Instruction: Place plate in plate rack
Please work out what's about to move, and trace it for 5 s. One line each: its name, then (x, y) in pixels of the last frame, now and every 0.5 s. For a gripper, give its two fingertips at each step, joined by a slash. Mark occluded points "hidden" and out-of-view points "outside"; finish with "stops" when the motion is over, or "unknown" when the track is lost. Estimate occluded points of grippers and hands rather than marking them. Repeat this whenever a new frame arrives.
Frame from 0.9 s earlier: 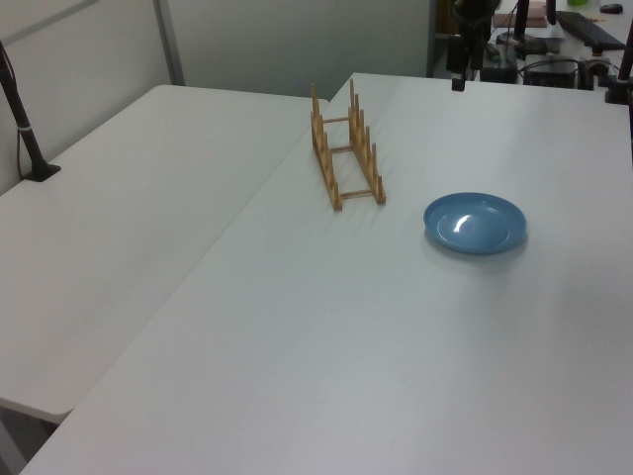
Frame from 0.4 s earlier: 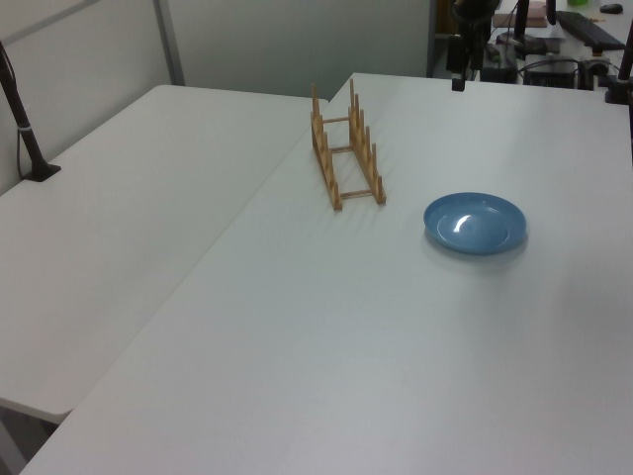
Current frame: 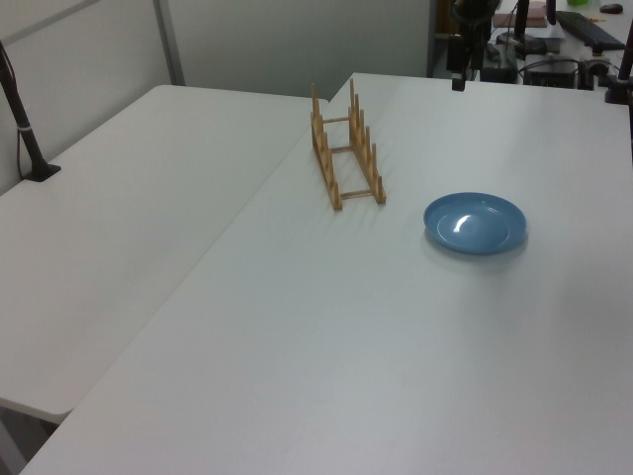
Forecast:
blue plate: (475, 224) (475, 224) (475, 224) (476, 223) (478, 221) (478, 220) (478, 220) (474, 216) (457, 192) (417, 134) (379, 75)
gripper: (475, 70)/(458, 89) (477, 80)/(465, 100) (475, 130)/(483, 149) (477, 182)/(483, 193) (471, 195)/(474, 201) (467, 191)/(469, 195) (467, 190)/(469, 195) (467, 191)/(467, 192) (452, 156)/(452, 158) (424, 95)/(423, 96) (400, 35)/(400, 37)

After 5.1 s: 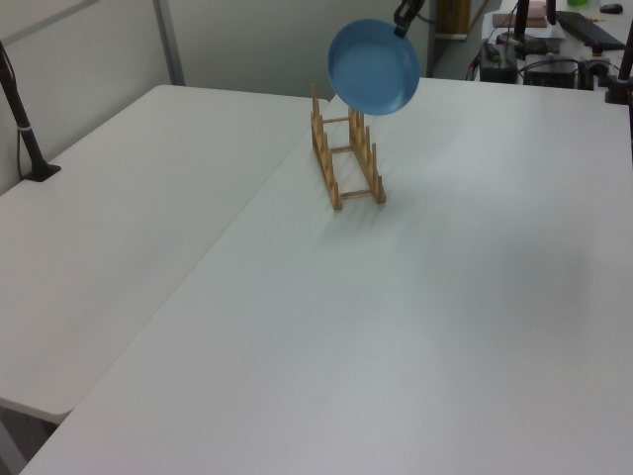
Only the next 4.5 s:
blue plate: (373, 66) (363, 47) (357, 59) (348, 82) (342, 100) (342, 112) (348, 117) stops
gripper: (400, 31)/(399, 32) (397, 14)/(395, 15) (392, 27)/(391, 28) (377, 48)/(375, 49) (373, 64)/(372, 66) (371, 74)/(367, 78) (378, 55)/(355, 83) (374, 56)/(343, 78) (413, 65)/(388, 82) (469, 63)/(451, 79)

